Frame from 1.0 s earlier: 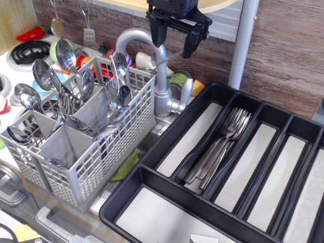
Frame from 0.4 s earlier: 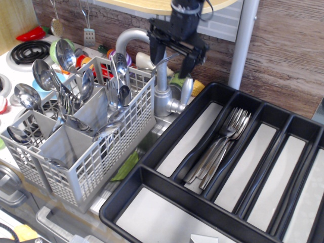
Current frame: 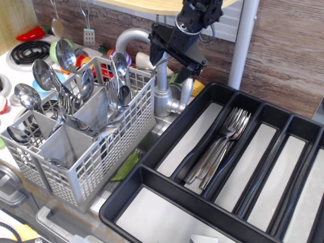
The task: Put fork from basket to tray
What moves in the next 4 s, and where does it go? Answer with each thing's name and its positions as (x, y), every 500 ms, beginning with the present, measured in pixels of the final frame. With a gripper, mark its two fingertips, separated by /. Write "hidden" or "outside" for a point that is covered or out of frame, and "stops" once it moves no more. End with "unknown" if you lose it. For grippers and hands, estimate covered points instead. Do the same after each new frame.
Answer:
silver metal fork: (149, 82) (149, 82) (147, 83) (143, 78) (145, 40) (178, 43) (218, 58) (212, 88) (191, 113)
black robot gripper: (153, 65)/(178, 83) (160, 59)/(178, 72) (163, 59)/(171, 65) (142, 48)/(147, 50) outside outside outside (197, 30)/(203, 31) (180, 61)/(185, 62)

